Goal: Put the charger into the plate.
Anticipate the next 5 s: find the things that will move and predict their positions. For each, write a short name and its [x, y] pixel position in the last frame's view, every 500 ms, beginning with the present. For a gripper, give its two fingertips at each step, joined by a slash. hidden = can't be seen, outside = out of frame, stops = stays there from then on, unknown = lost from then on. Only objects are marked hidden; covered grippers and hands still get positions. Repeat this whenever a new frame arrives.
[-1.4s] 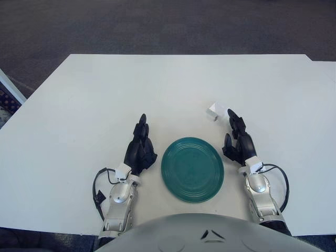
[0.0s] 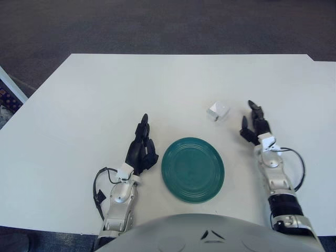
right gripper: [245, 117]/[249, 101] [229, 107]/[229, 86] [213, 97]/[209, 71] [211, 104]/[201, 77] [215, 115]/[202, 90] [219, 117]/[204, 92] [220, 117]/[206, 93] [221, 121]/[207, 98] [222, 126]/[205, 103] [224, 128]/[205, 105] [227, 126]/[207, 106]

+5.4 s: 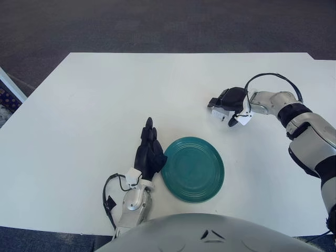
white charger: [222, 111] [222, 111] [222, 111] [220, 111] [217, 111] [213, 110] [215, 107] [218, 104] [220, 100] [221, 95] [221, 86]
left gripper: [156, 141]/[150, 118] [156, 141]/[149, 118] [155, 140]/[148, 118] [153, 139]/[146, 117] [152, 138]/[145, 116] [150, 138]/[144, 115] [151, 137]/[145, 114] [152, 136]/[146, 113] stops
right gripper: [230, 125]/[209, 106] [228, 126]/[208, 107] [225, 127]/[208, 108] [223, 127]/[206, 109] [219, 127]/[203, 108] [215, 127]/[201, 108] [215, 123]/[203, 104] [216, 118]/[206, 99] [217, 113]/[209, 95] [218, 109]/[209, 90] [218, 102]/[208, 81]

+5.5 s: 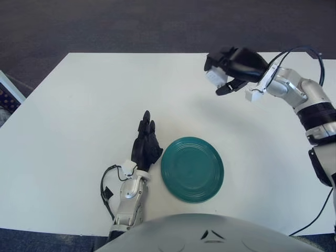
white charger: [220, 75] [208, 101] [191, 112] [191, 131] [194, 149] [196, 159] [194, 159] [193, 160] [192, 171] stops
green plate: [192, 170] [192, 170] [192, 170] [192, 170] [192, 170] [192, 170] [192, 170] [192, 170] [187, 168] [185, 167] [184, 166]
left gripper: [152, 134]/[147, 112] [151, 133]/[146, 111] [152, 132]/[146, 109] [155, 134]/[150, 110] [157, 136]/[152, 111] [157, 134]/[152, 111] [157, 133]/[152, 111] [157, 133]/[151, 111] [141, 123]/[136, 102] [139, 122]/[134, 101] [141, 123]/[136, 102]
right gripper: [217, 93]/[206, 69] [209, 120]/[193, 97] [197, 135]/[175, 112] [199, 154]/[176, 131] [204, 170]/[178, 149] [207, 178]/[179, 158] [204, 179]/[176, 157] [203, 180]/[175, 158] [211, 197]/[172, 174] [212, 199]/[169, 176] [211, 198]/[167, 174]

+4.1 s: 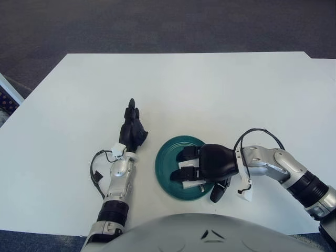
left gripper: [137, 120]/[132, 99] [139, 122]/[134, 101] [142, 123]/[136, 102] [143, 124]/[138, 102] [140, 116]/[133, 96] [139, 112]/[132, 91] [138, 114]/[133, 92] [136, 118]/[131, 96] [133, 124]/[127, 101] [130, 130]/[124, 106] [127, 129]/[121, 106]
right gripper: [213, 201]/[171, 177] [212, 199]/[169, 175] [210, 197]/[167, 173] [209, 195]/[165, 170] [205, 161]/[163, 124] [207, 108]/[175, 80] [224, 105]/[206, 81] [229, 107]/[219, 85] [226, 112]/[220, 91] [224, 117]/[221, 96] [223, 118]/[220, 97]

